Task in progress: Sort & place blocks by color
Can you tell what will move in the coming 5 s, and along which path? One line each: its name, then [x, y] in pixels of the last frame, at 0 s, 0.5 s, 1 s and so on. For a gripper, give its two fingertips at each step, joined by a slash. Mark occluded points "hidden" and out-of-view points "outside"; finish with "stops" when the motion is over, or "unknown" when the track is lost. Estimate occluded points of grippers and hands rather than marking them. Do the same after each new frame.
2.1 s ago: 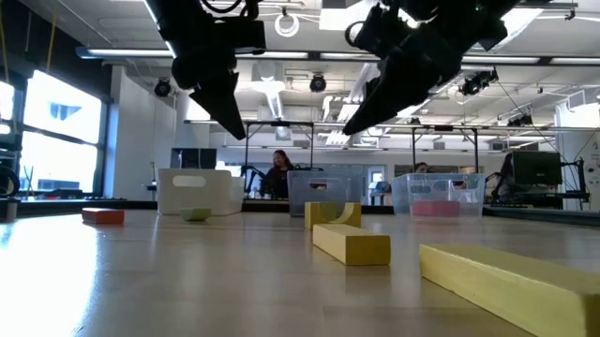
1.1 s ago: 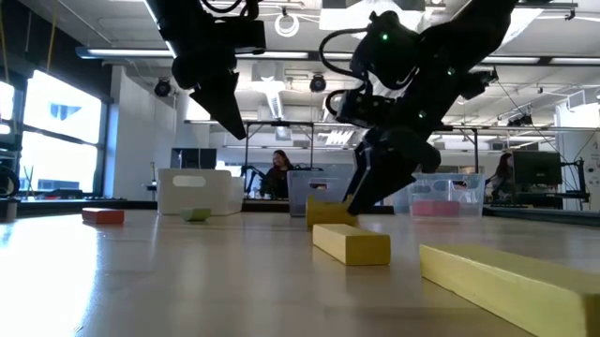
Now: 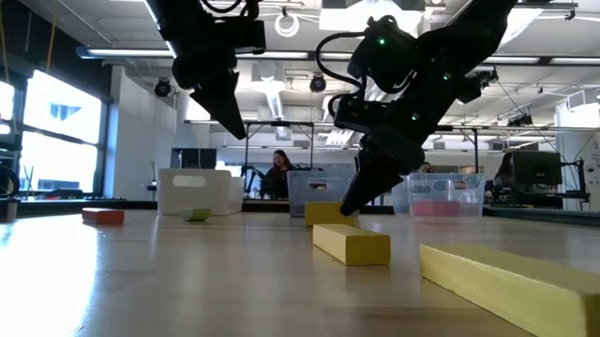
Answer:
yellow arch block: [331, 214] [327, 185] [322, 155] [316, 129] [326, 125] [328, 141] [329, 157] [329, 163] [329, 163] [330, 167] [330, 170]
robot's left gripper: [243, 133]/[245, 137] [242, 133]/[244, 138] [243, 130]/[244, 137] [220, 138]/[220, 146] [195, 162]/[193, 172] [195, 169]/[194, 179] [191, 178]/[193, 184] [192, 184]/[186, 188] [202, 182]/[184, 188] [212, 179]/[194, 186] [211, 180]/[193, 186]
robot's right gripper: [345, 214]/[345, 213] [345, 199]/[344, 200] [334, 150]/[335, 151] [321, 127]/[326, 127] [330, 125]/[336, 126] [329, 154]/[336, 155] [333, 163]/[340, 165] [331, 163]/[338, 165] stops

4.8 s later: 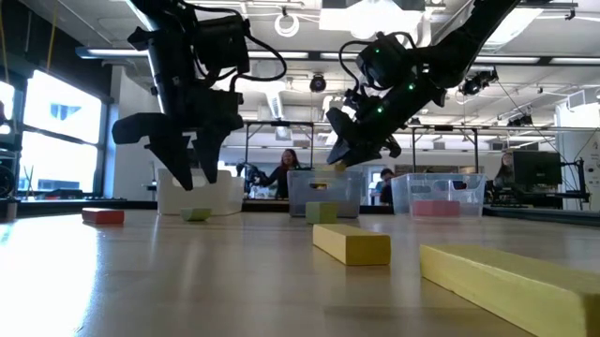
green half-round block: [195, 214] [195, 214] [198, 214] [196, 214] [216, 205] [237, 196] [269, 171] [292, 139] [309, 120] [316, 116] [318, 117]
robot's left gripper: [212, 180]/[194, 186] [211, 182]/[192, 188] [206, 202]/[187, 210] [202, 210]/[186, 216] [200, 212]/[194, 215] [227, 199]/[224, 203] [269, 165]/[268, 170] [293, 131]/[294, 137] [306, 115]/[308, 120] [312, 107]/[314, 112] [312, 106]/[315, 113]
robot's right gripper: [329, 162]/[340, 165] [326, 146]/[338, 151] [319, 131]/[331, 137] [316, 128]/[327, 135] [307, 117]/[318, 128] [303, 108]/[315, 124] [304, 110]/[317, 127] [304, 110]/[317, 127] [305, 111]/[318, 127] [306, 113]/[313, 122] [310, 118]/[313, 122]

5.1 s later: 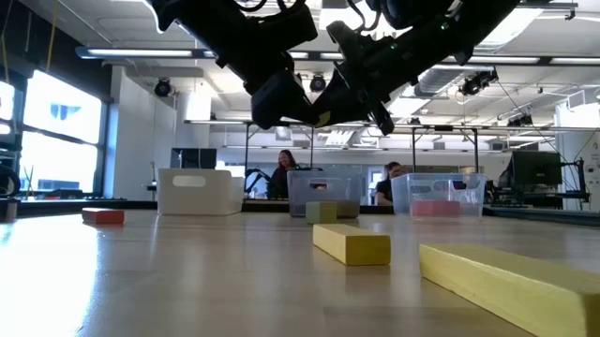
green half-round block: [318, 117] [316, 118] [318, 119] [276, 199] [264, 214] stops
robot's left gripper: [312, 106]/[315, 114] [309, 109]/[311, 115] [309, 110]/[310, 114] [306, 112]/[306, 113] [289, 119]/[293, 128] [267, 170]/[272, 178] [264, 175]/[259, 179] [264, 175]/[258, 178] [265, 190]/[258, 196] [265, 197]/[258, 204] [268, 207]/[261, 215]
robot's right gripper: [309, 118]/[312, 122] [306, 114]/[309, 119] [305, 111]/[311, 120] [304, 111]/[314, 125] [305, 113]/[315, 127] [306, 115]/[316, 128] [311, 122]/[321, 135] stops

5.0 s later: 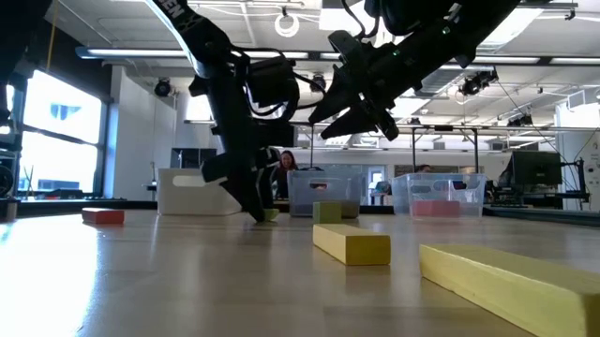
green half-round block: [264, 214] [265, 214] [253, 174] [226, 144] [207, 160] hidden hidden hidden hidden hidden hidden
robot's left gripper: [268, 207]/[261, 215] [265, 210]/[262, 212] [251, 169]/[249, 172] [225, 131]/[225, 132] [203, 156]/[205, 157] [194, 180]/[198, 181] [183, 179]/[191, 184] [197, 156]/[204, 160] [217, 127]/[223, 127] [226, 123]/[229, 121] [228, 121]/[230, 118]
robot's right gripper: [311, 122]/[321, 135] [311, 122]/[321, 135] [316, 125]/[326, 138] [320, 124]/[330, 138] [322, 123]/[331, 137] [323, 124]/[332, 138] [322, 124]/[332, 138] [326, 118]/[334, 133] [358, 116]/[360, 136] [430, 106]/[421, 135] outside/[575, 155]

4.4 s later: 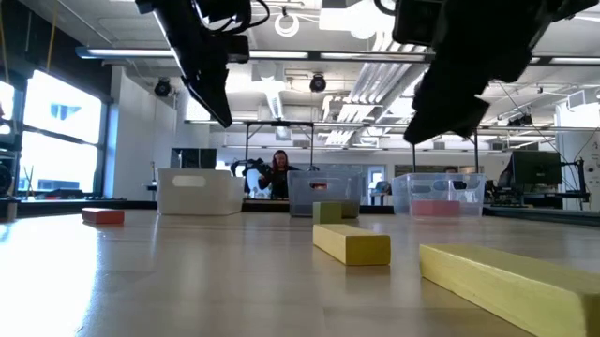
robot's left gripper: [226, 123]/[228, 122] [228, 121]/[230, 119] [228, 120]/[231, 118] [230, 119]/[234, 116] [235, 117]/[238, 114] stops
robot's right gripper: [416, 111]/[409, 138] [573, 114]/[543, 154] outside outside outside outside outside outside outside outside outside

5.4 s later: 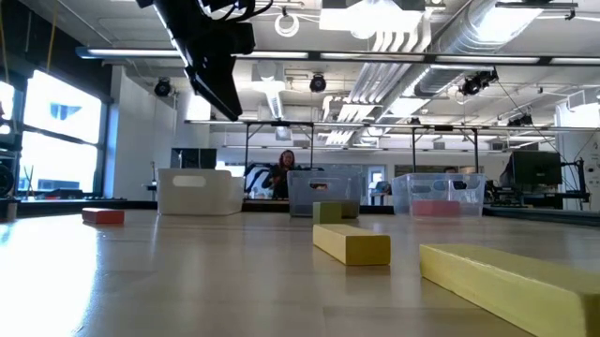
yellow rectangular block: hidden hidden [541, 195] [480, 191] [399, 161] [343, 143] [329, 143] [324, 148] [324, 157] [323, 165] hidden
robot's left gripper: [235, 117]/[238, 114] [237, 116]/[237, 115] [241, 111]/[234, 112] [241, 112]/[234, 113] [241, 112]/[234, 113] [241, 112]/[234, 113] [257, 102]/[252, 103] [258, 101]/[257, 99] [262, 95]/[263, 90] [264, 90]/[261, 86] [235, 99]/[229, 101]
robot's right gripper: outside outside [592, 219]/[579, 212] [492, 208]/[488, 201] [396, 183]/[396, 178] [341, 154]/[343, 149] [326, 152]/[331, 150] [320, 162]/[325, 161] [319, 173]/[324, 173] [320, 176]/[327, 174] [319, 167]/[330, 166]

